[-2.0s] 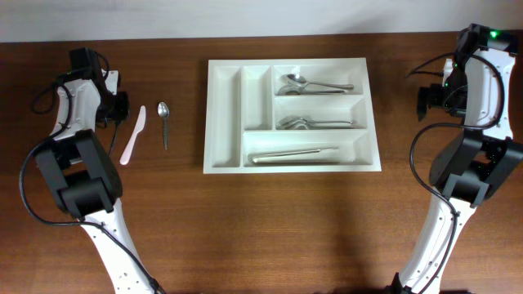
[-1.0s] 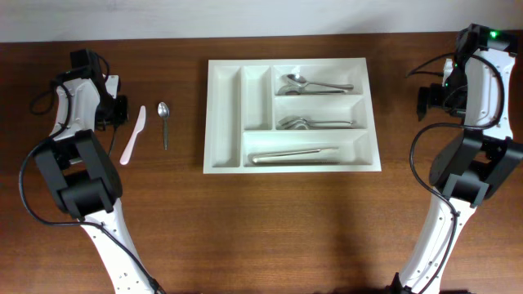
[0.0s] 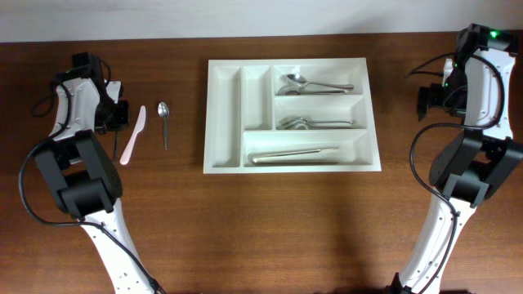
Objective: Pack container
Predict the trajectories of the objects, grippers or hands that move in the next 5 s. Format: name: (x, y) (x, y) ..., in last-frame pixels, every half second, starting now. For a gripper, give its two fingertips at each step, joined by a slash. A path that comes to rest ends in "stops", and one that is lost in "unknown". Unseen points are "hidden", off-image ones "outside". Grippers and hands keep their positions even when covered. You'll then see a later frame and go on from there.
small metal spoon: (116, 136) (119, 136) (113, 134) (110, 133) (106, 129) stops
robot's left gripper: (116, 130)/(120, 130) (118, 130)/(118, 130) (104, 129)/(126, 128) (102, 123)/(125, 122) (94, 123)/(116, 120) (88, 106)/(109, 101) (59, 120)/(79, 110) (64, 122)/(79, 109) (69, 126)/(83, 113) (77, 130)/(89, 117) (75, 124)/(86, 112)

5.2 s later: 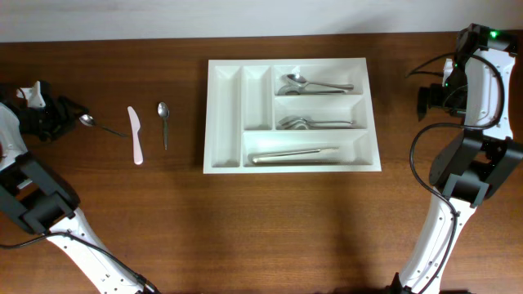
robot's left gripper: (75, 123)/(87, 110) (76, 120)/(88, 109) (77, 122)/(89, 110) (77, 121)/(89, 110) (80, 120)/(92, 109) (86, 118)/(98, 107) (88, 118)/(97, 110) (90, 117)/(96, 112) stops

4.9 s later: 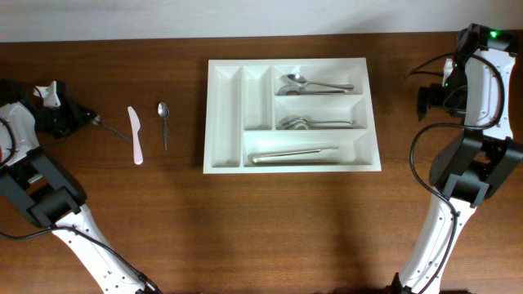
small metal spoon: (110, 128) (111, 127) (113, 121) (118, 107) (122, 94) (151, 92) (209, 104) (211, 113) (221, 121) (231, 134) (233, 141)
robot's left gripper: (92, 117)/(95, 115) (92, 117)/(94, 116) (91, 117)/(91, 117) (84, 108)/(84, 108) (83, 87)/(83, 87) (144, 65)/(144, 65) (206, 78)/(206, 79) (205, 89)/(206, 89) (224, 96)/(224, 96) (224, 104)/(225, 105) (222, 109)/(226, 112)

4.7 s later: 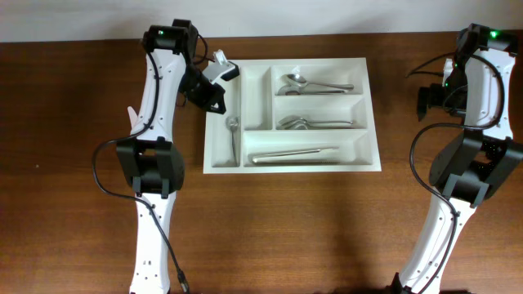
robot's left gripper: (223, 110)/(225, 111) (217, 101)/(224, 105) (155, 76)/(176, 77) (148, 82)/(169, 85) (146, 94)/(165, 93) (112, 116)/(142, 105) (89, 108)/(123, 96) (93, 127)/(129, 117) (105, 127)/(140, 120) (108, 147)/(143, 141) (110, 146)/(144, 140)

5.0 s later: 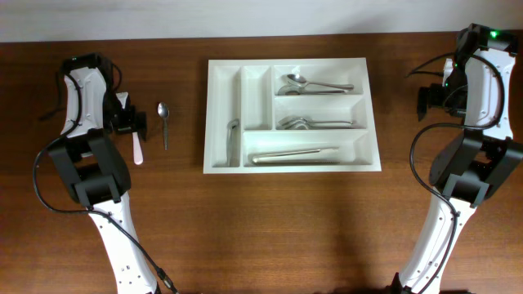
white plastic knife: (136, 135) (135, 135) (131, 135) (136, 118) (158, 98) (219, 89) (259, 81) (257, 83) (254, 90) (258, 103) (257, 104)
robot's left gripper: (110, 146)/(144, 140) (121, 148)/(142, 144) (128, 145)/(134, 144) (128, 142)/(131, 142) (162, 100)/(165, 100) (246, 93)/(250, 93) (257, 85)/(262, 85) (253, 86)/(258, 85) (250, 90)/(255, 90) (247, 85)/(260, 84) (181, 75)/(212, 69)

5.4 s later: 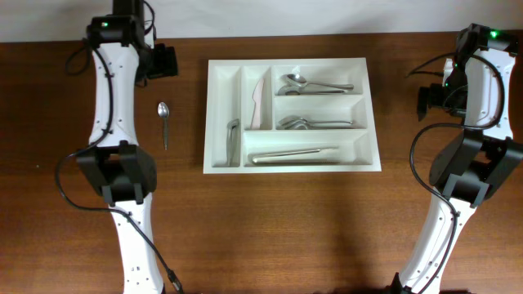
robot's left gripper: (143, 78)/(174, 72) (135, 80)/(159, 78) (148, 90)/(166, 90) (146, 91)/(165, 91) (148, 97)/(165, 97) (153, 106)/(169, 105) (154, 107)/(170, 105) (158, 102)/(172, 101) (160, 108)/(174, 106) (160, 108)/(173, 107) (162, 109)/(169, 109)

